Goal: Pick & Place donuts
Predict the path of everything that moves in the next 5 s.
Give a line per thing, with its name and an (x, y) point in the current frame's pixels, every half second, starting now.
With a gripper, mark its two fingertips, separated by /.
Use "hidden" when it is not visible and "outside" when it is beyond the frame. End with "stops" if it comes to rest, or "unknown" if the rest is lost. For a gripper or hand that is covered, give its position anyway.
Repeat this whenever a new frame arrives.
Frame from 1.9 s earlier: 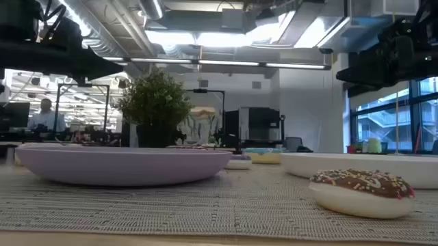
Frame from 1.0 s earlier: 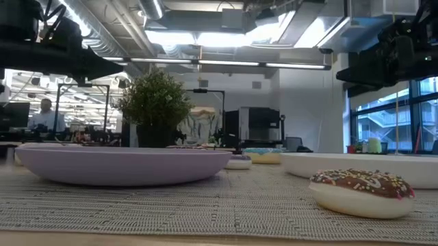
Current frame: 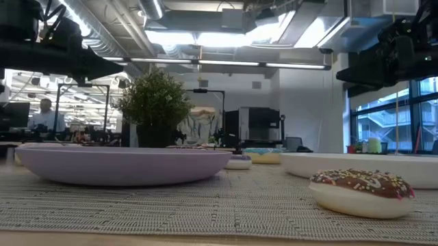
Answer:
robot's right gripper: (336, 76)/(336, 78) (337, 75)/(336, 74) (336, 53)/(335, 57) (335, 56)/(335, 68) (335, 47)/(335, 67) (328, 42)/(331, 56) (339, 85)/(348, 91) (338, 128)/(348, 130) (337, 147)/(346, 148) (348, 158)/(357, 158) (345, 157)/(348, 158)

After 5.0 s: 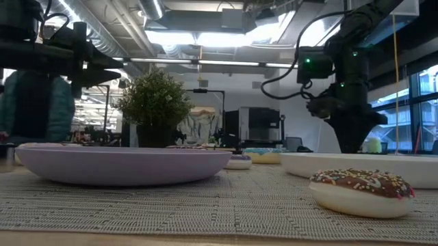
robot's right gripper: (345, 157)/(348, 158) (345, 157)/(345, 157) (335, 134)/(335, 134) (338, 109)/(338, 109) (346, 139)/(347, 139) (341, 147)/(344, 148) (363, 116)/(369, 119) outside outside outside outside

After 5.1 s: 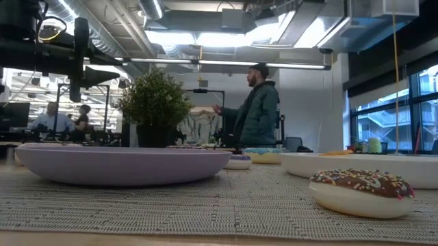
robot's left gripper: (120, 74)/(122, 66) (120, 74)/(122, 66) (120, 74)/(122, 66) (120, 75)/(122, 66) (124, 63)/(124, 53) (146, 4)/outside outside outside outside outside outside

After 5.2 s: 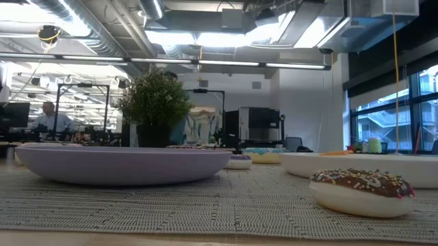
mint-iced donut: hidden hidden hidden hidden hidden (179, 15) (164, 45) (155, 94) (153, 116) (153, 131) (151, 145)
lavender plate: (124, 166) (124, 166) (124, 166) (124, 166) (124, 166) (124, 166) (124, 166) (124, 166) (127, 166) (131, 165) (136, 164)
robot's left gripper: outside outside outside outside outside outside (152, 30)/(152, 29) (141, 83)/(140, 84) (140, 125)/(138, 127) (143, 126)/(141, 129) (140, 127)/(134, 137)

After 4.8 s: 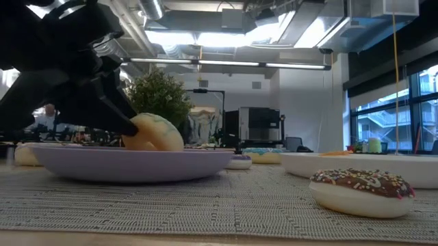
mint-iced donut: (153, 140) (148, 152) stops
robot's left gripper: (142, 125)/(138, 133) (131, 127)/(121, 136) (122, 92)/(118, 90) (139, 14)/outside (144, 17)/(146, 2) (142, 23)/(138, 5) (146, 27)/(144, 8) (144, 35)/(145, 3) (70, 105)/(90, 94) (31, 121)/(52, 119) (29, 143)/(49, 140)
robot's right gripper: outside outside outside (287, 34)/(298, 50) (267, 101)/(279, 107) (263, 100)/(275, 106) (260, 98)/(273, 105) stops

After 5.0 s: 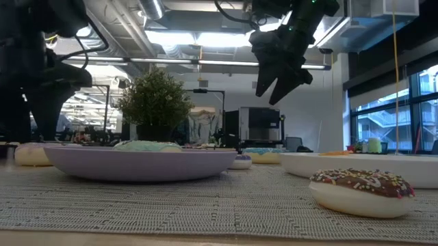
pink donut with chocolate drizzle: (49, 154) (49, 154) (50, 154) (52, 154) (62, 149) (83, 139) (105, 128) (106, 132) (103, 137) stops
robot's left gripper: (29, 143)/(49, 140) (28, 145)/(47, 143) (28, 154)/(48, 152) (42, 154)/(53, 153) (53, 142)/(58, 141) (132, 78)/(134, 74) (116, 117)/(117, 113) (101, 147)/(102, 145) (99, 146)/(104, 140) (92, 133)/(96, 126) (66, 91)/(72, 79)

